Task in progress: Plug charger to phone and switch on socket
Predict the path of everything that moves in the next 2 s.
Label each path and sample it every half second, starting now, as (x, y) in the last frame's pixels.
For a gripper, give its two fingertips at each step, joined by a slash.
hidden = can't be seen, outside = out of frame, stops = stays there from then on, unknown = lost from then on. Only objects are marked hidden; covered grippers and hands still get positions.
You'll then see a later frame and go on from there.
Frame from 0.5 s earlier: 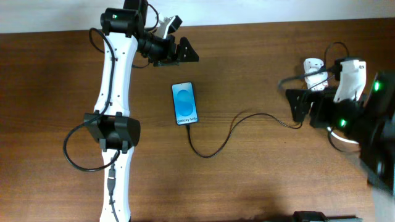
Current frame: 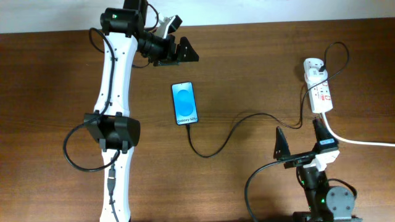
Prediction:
robot's left gripper: (180, 61)/(198, 57) (180, 61)/(198, 57) (166, 62)/(189, 61) (134, 56)/(164, 72) (117, 133)/(147, 145)
robot's right gripper: (279, 126)/(314, 119) (273, 135)/(304, 130) stops

